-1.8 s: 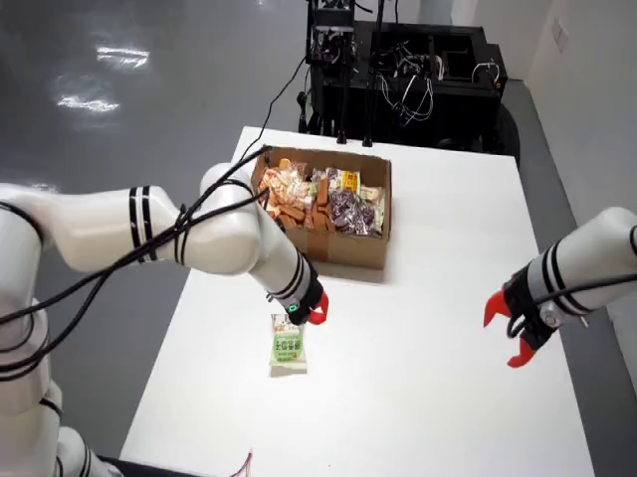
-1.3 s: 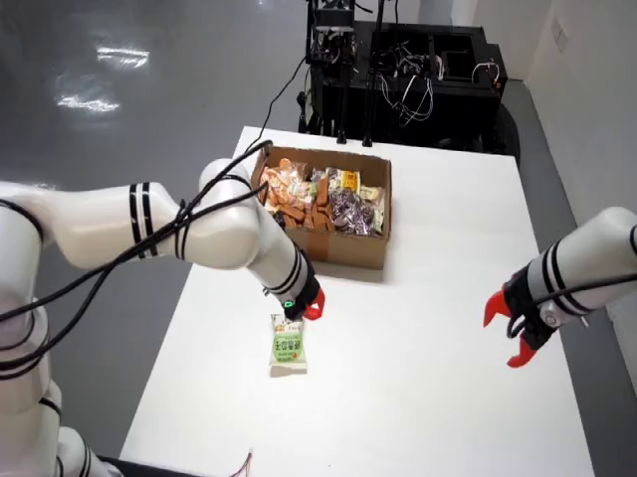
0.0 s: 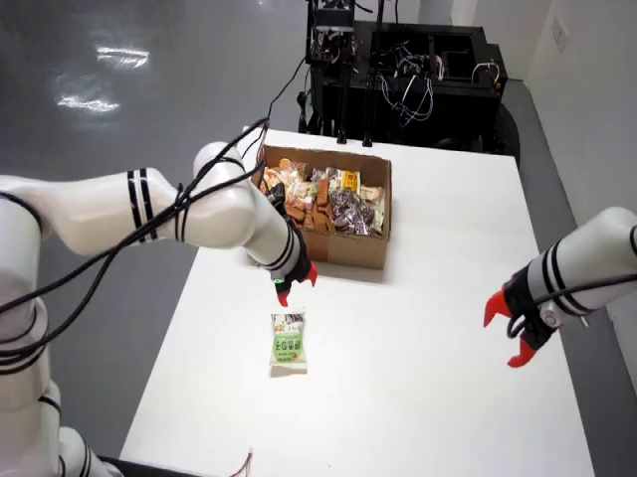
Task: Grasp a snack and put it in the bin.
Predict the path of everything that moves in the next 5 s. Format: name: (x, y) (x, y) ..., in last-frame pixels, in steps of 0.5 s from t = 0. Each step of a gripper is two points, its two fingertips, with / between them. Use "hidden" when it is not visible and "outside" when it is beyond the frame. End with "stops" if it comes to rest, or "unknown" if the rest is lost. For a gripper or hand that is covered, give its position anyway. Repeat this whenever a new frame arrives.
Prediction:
green and white snack packet: (288, 341) (288, 341) (288, 341) (288, 341) (288, 341) (288, 341) (288, 341) (288, 341) (288, 342) (293, 343) (307, 344)
left gripper: (287, 306)/(314, 287) (289, 294)/(317, 277) (289, 289)/(320, 275) (285, 295)/(319, 287) (280, 307)/(314, 300) (278, 326)/(311, 319) (271, 337)/(303, 329) (272, 342)/(303, 334) (274, 345)/(302, 338) (282, 347)/(305, 340) (297, 348)/(315, 342)

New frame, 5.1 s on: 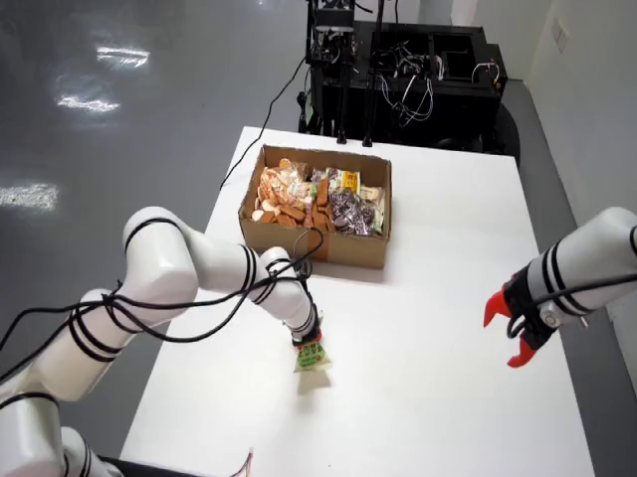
green and white snack packet: (310, 344) (337, 298) (348, 252) (359, 207) (353, 209) stops
left gripper: (301, 348)/(317, 342) (332, 303)/(344, 296) (344, 256)/(354, 248) (355, 209)/(363, 201) (353, 193)/(360, 179) (350, 177)/(357, 158) (351, 191)/(356, 183) (362, 219)/(365, 215) (366, 276)/(369, 273) (368, 334)/(372, 332) (371, 364)/(375, 362)

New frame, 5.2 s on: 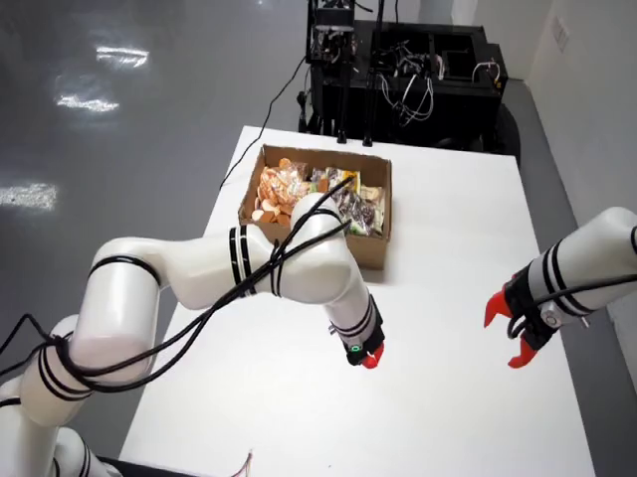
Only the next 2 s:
left gripper: (372, 368)/(376, 366) (372, 357)/(376, 355) (370, 344)/(374, 342) (394, 329)/(397, 327) (412, 318)/(416, 315)

